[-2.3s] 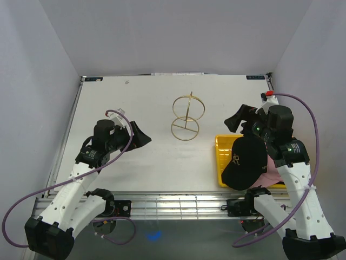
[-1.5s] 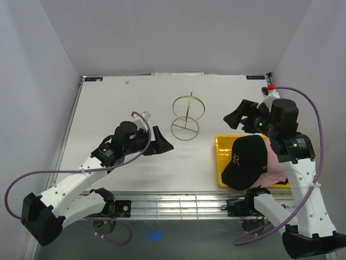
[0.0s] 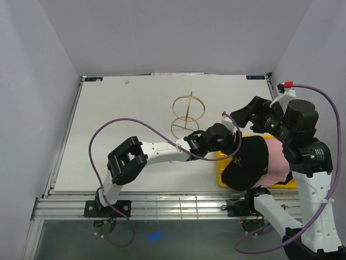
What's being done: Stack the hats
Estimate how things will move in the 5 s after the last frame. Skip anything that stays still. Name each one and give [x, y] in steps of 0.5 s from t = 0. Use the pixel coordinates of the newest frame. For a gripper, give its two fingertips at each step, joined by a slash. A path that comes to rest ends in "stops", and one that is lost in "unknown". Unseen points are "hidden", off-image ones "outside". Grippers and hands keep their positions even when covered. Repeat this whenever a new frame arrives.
black cap: [246, 162] [246, 160] [247, 156] [240, 140] [225, 116] [210, 93] [192, 92] [188, 103] [187, 111] [187, 116] [188, 118]
robot's left gripper: [239, 148]/[247, 152] [244, 150]/[244, 150] [244, 147]/[244, 147] [243, 124]/[243, 124] [230, 97]/[230, 97] [204, 81]/[204, 81] [188, 79]/[188, 79] [189, 98]/[189, 98] [185, 102]/[185, 102] [181, 106]/[185, 107] [180, 110]/[186, 110]
robot's right gripper: [232, 113]/[248, 116] [231, 115]/[247, 118] [233, 107]/[249, 111] [236, 96]/[252, 99] [239, 89]/[254, 93] [233, 84]/[247, 89] [223, 88]/[236, 93] [218, 98]/[230, 103] [216, 102]/[228, 108] [213, 107]/[226, 113] [212, 109]/[225, 115]

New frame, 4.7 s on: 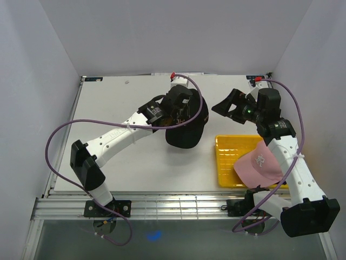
pink cap: [263, 163] [263, 163] [263, 163] [263, 163] [263, 163] [263, 163] [263, 163] [263, 163] [259, 163] [254, 146] [221, 130]
robot's left gripper: [181, 109]/[187, 109] [179, 111]/[185, 112] [178, 111]/[185, 112] [178, 102]/[189, 103] [226, 123]/[237, 129] [255, 157]/[265, 166] [268, 147]/[278, 158] [269, 152]/[272, 155] [266, 152]/[266, 152] [256, 131]/[256, 131] [218, 114]/[218, 114]
robot's right gripper: [213, 108]/[225, 113] [212, 110]/[224, 116] [212, 110]/[225, 116] [225, 101]/[240, 106] [240, 80]/[256, 86] [228, 84]/[241, 89] [224, 92]/[236, 97] [222, 95]/[234, 100] [222, 94]/[234, 99] [222, 84]/[234, 90] [226, 60]/[238, 68]

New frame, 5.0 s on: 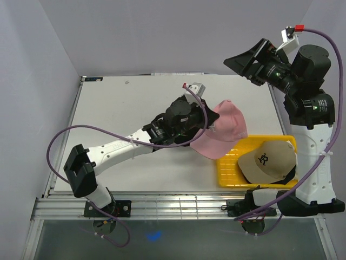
pink cap: [221, 130] [208, 113] [184, 91] [178, 85] [177, 82] [176, 82] [176, 85] [177, 85] [178, 86] [177, 78] [180, 75]
robot's left gripper: [218, 114]/[218, 114] [199, 95]/[199, 95] [165, 76]/[165, 76] [162, 72]/[162, 72] [162, 70]/[162, 70] [162, 70]/[162, 70] [162, 76]/[162, 76] [161, 76]/[161, 76] [160, 79]/[160, 79] [158, 67]/[158, 67] [158, 65]/[158, 65]
robot's right gripper: [226, 60]/[238, 68] [237, 51]/[249, 61] [230, 67]/[240, 74] [199, 96]/[208, 93] [184, 99]/[194, 92] [174, 98]/[185, 93] [189, 78]/[189, 78] [200, 63]/[200, 63] [203, 58]/[204, 58] [193, 63]/[208, 61] [199, 79]/[217, 78]

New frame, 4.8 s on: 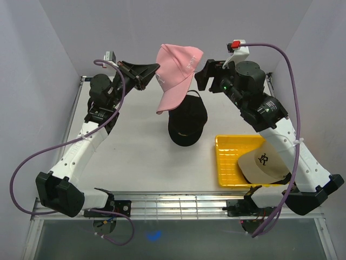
pink cap: [176, 76] [189, 74] [209, 81] [200, 80] [197, 86] [194, 92] [191, 99] [192, 110] [190, 116] [187, 120] [186, 123]
robot's left gripper: [158, 65]/[158, 65] [171, 62]/[171, 62] [192, 76]/[192, 76] [183, 73]/[183, 73] [177, 65]/[177, 65] [181, 69]/[181, 69] [185, 87]/[185, 87] [188, 95]/[188, 95] [186, 102]/[186, 102] [185, 110]/[185, 110] [183, 115]/[183, 115]
robot's right gripper: [197, 74]/[215, 73] [205, 84]/[224, 85] [216, 81]/[237, 83] [214, 88]/[234, 89] [213, 96]/[234, 97] [216, 98]/[237, 98] [213, 97]/[234, 97] [210, 99]/[231, 99] [207, 103]/[227, 103] [204, 104]/[224, 103] [195, 100]/[214, 99]

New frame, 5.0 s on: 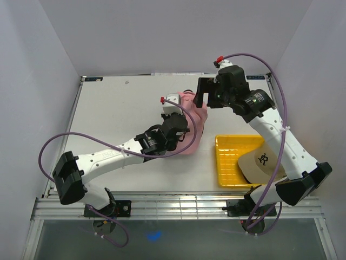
robot's left gripper: [183, 116]/[183, 116] [178, 122]/[182, 122] [178, 123]/[181, 123] [178, 123]/[181, 123] [179, 123]/[182, 123] [180, 123]/[182, 123] stops
robot's right gripper: [195, 100]/[213, 100] [192, 104]/[210, 104] [199, 101]/[215, 103] [197, 94]/[210, 97] [195, 95]/[206, 98] [198, 94]/[204, 95] [198, 94]/[205, 96] [198, 94]/[204, 96] [198, 98]/[202, 99] [200, 98]/[201, 98] [199, 95]/[206, 98]

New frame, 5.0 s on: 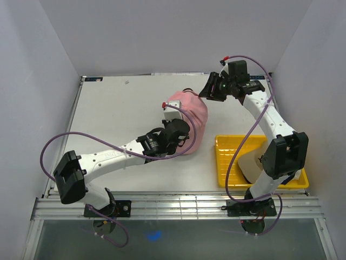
robot's left gripper: [182, 125]/[184, 125] [181, 127]/[183, 127] [181, 129]/[183, 129] [182, 129]/[183, 129] [182, 129]/[183, 129] [182, 129]/[183, 129] [182, 129]/[183, 129] [182, 129]/[183, 129] [182, 129]/[184, 129] [179, 130]/[182, 130] [171, 110]/[182, 108]
robot's right gripper: [199, 95]/[206, 98] [197, 96]/[206, 99] [196, 95]/[204, 98] [198, 96]/[201, 97] [200, 94]/[200, 95] [197, 89]/[203, 91] [193, 93]/[200, 95] [196, 99]/[196, 99] [199, 98]/[199, 98] [201, 104]/[201, 104] [201, 97]/[201, 97]

